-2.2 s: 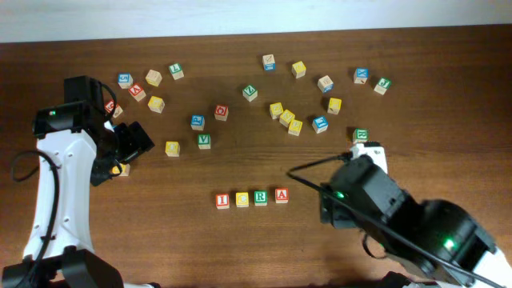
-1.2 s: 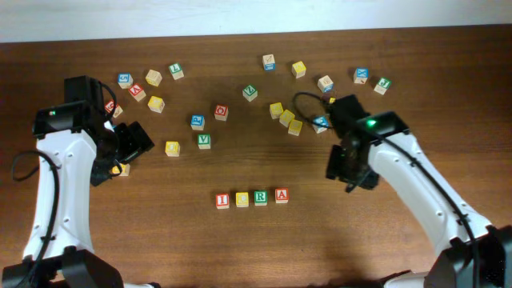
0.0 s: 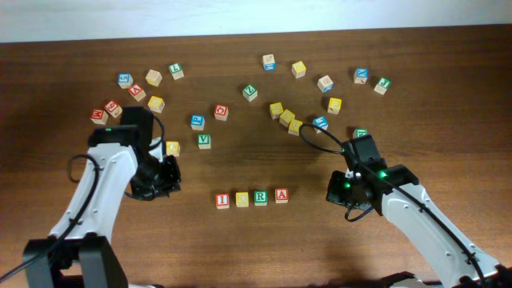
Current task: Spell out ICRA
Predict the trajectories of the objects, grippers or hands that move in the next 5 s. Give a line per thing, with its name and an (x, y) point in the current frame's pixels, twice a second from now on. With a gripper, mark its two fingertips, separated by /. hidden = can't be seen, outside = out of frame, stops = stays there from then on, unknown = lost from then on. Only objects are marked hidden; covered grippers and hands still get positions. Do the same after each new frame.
red letter I block: (222, 201) (222, 201) (223, 201) (226, 201) (231, 201) (234, 200) (235, 198) stops
robot's left gripper: (168, 191)/(175, 188) (191, 196)/(191, 196) (206, 206)/(206, 206) (218, 206)/(218, 206) (221, 204)/(221, 204) (223, 202)/(223, 202) (226, 200)/(226, 200) (226, 199)/(226, 199) (226, 199)/(226, 199) (218, 202)/(219, 202) (214, 202)/(215, 202)
robot's right gripper: (336, 195)/(336, 195) (314, 191)/(314, 191) (308, 189)/(308, 189) (289, 192)/(289, 192) (285, 193)/(285, 193) (279, 193)/(279, 193) (280, 195)/(280, 195) (281, 195)/(282, 195) (281, 195)/(282, 195) (287, 199)/(287, 199) (285, 207)/(285, 207)

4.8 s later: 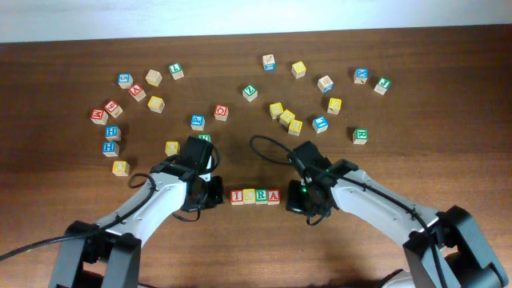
robot's left gripper: (214, 201)/(215, 201) (213, 202)/(214, 201) (213, 203)/(213, 203) (213, 203)/(213, 203) (213, 203)/(213, 203) (213, 203)/(213, 203) (214, 203)/(214, 203) (225, 197)/(225, 197) (229, 195)/(229, 195) (220, 197)/(220, 197) (217, 193)/(217, 193)
robot's right gripper: (294, 207)/(294, 207) (279, 212)/(279, 212) (278, 213)/(279, 213) (274, 210)/(274, 210) (272, 207)/(272, 207) (270, 205)/(270, 205) (278, 217)/(278, 217) (290, 191)/(290, 191) (281, 193)/(281, 193) (279, 195)/(279, 195) (275, 201)/(276, 201)

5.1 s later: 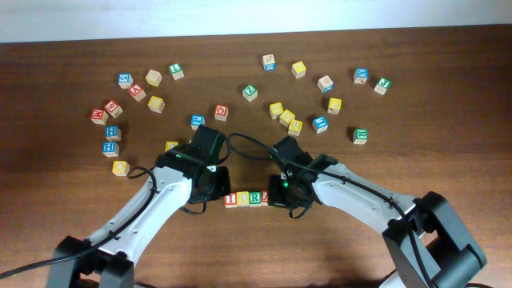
robot's left gripper: (217, 192)/(217, 192) (218, 190)/(218, 190) (237, 183)/(237, 183) (244, 185)/(244, 185) (256, 180)/(256, 180) (262, 185)/(262, 185) (261, 187)/(261, 187) (262, 186)/(262, 186) (201, 189)/(201, 189) (218, 202)/(218, 202) (219, 199)/(219, 199)
robot's right gripper: (275, 201)/(275, 201) (273, 195)/(273, 195) (308, 188)/(308, 188) (309, 188)/(309, 188) (309, 188)/(309, 188) (309, 188)/(309, 188) (309, 188)/(309, 188) (309, 188)/(309, 188) (283, 188)/(283, 188) (277, 194)/(277, 194) (273, 198)/(273, 198)

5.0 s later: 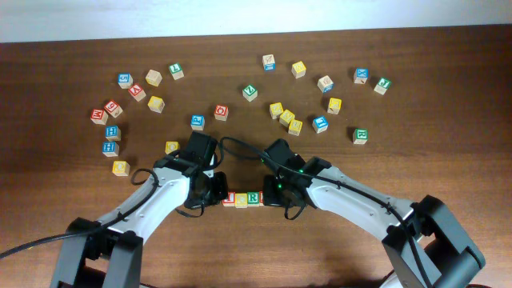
robot's left gripper: (219, 199)/(219, 199) (219, 199)/(219, 199) (216, 182)/(216, 182) (226, 184)/(226, 184) (227, 189)/(227, 189) (230, 189)/(230, 189) (231, 190)/(231, 190) (200, 184)/(200, 184) (216, 203)/(216, 203) (223, 200)/(223, 200) (223, 200)/(223, 200)
robot's right gripper: (273, 198)/(273, 198) (273, 196)/(273, 196) (296, 192)/(296, 192) (306, 190)/(306, 190) (306, 190)/(306, 190) (306, 190)/(306, 190) (306, 190)/(306, 190) (305, 190)/(305, 190) (288, 192)/(288, 192) (277, 195)/(277, 195) (283, 183)/(283, 183)

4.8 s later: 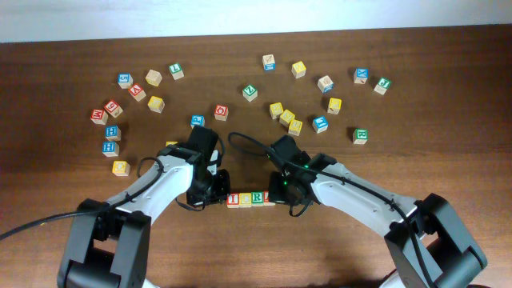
robot's left gripper: (223, 200)/(223, 200) (209, 196)/(209, 196) (188, 199)/(189, 199) (188, 200)/(189, 199) (188, 200)/(189, 199) (204, 199)/(204, 199) (224, 202)/(224, 202) stops
robot's right gripper: (279, 196)/(279, 196) (269, 171)/(269, 171) (251, 182)/(251, 182) (247, 189)/(247, 189) (248, 190)/(248, 190) (289, 184)/(289, 184) (276, 195)/(277, 195) (281, 191)/(281, 191) (263, 186)/(264, 186) (274, 184)/(274, 184) (278, 199)/(278, 199)

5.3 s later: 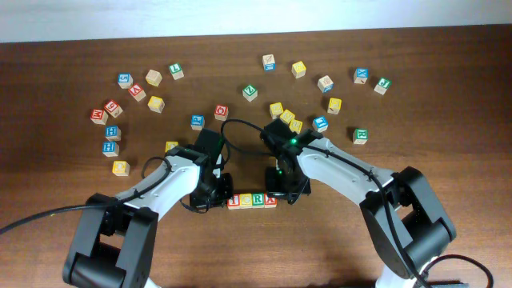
robot's left gripper: (224, 204)/(224, 204) (223, 204)/(223, 203) (226, 199)/(226, 199) (207, 192)/(207, 192) (168, 194)/(211, 187) (182, 212)/(223, 207) stops
robot's right gripper: (277, 197)/(277, 197) (282, 197)/(285, 198) (283, 198)/(284, 198) (303, 185)/(305, 185) (341, 207)/(382, 211) (349, 222)/(389, 227) (350, 223)/(389, 228) (372, 225)/(413, 234) (358, 198)/(395, 199) (345, 184)/(384, 176) (341, 178)/(380, 170)

